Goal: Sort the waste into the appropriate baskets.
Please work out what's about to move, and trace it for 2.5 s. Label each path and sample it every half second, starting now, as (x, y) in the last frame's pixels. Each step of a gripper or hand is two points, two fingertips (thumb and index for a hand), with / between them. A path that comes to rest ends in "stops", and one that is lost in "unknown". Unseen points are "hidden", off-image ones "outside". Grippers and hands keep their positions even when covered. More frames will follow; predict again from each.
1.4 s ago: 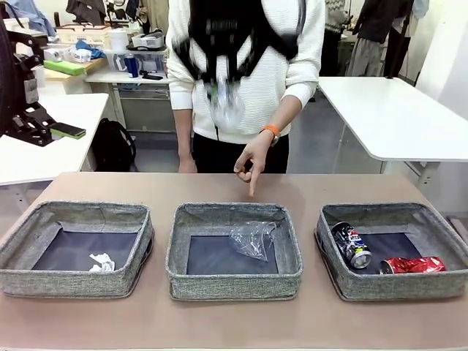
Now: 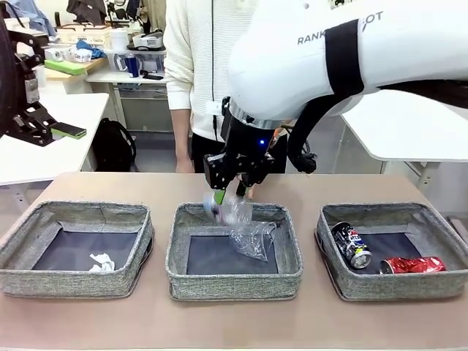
clear plastic bottle with blue cap: (228, 209) (240, 255) stops
hand on the left: (192, 180)/(187, 192) (191, 180)/(186, 192) (185, 179)/(181, 191) (177, 180)/(172, 191) (173, 181)/(169, 192) (177, 181)/(173, 192)
hand on the right: (235, 173)/(250, 198) (235, 173)/(249, 197) (233, 166)/(246, 189) (257, 177)/(264, 192) (265, 182)/(269, 194) (267, 183)/(271, 194)
robot's right gripper: (236, 198)/(218, 200) (247, 193)/(209, 196) (245, 181)/(204, 175) (295, 110)/(274, 54) (349, 123)/(351, 63) (366, 117)/(373, 55)

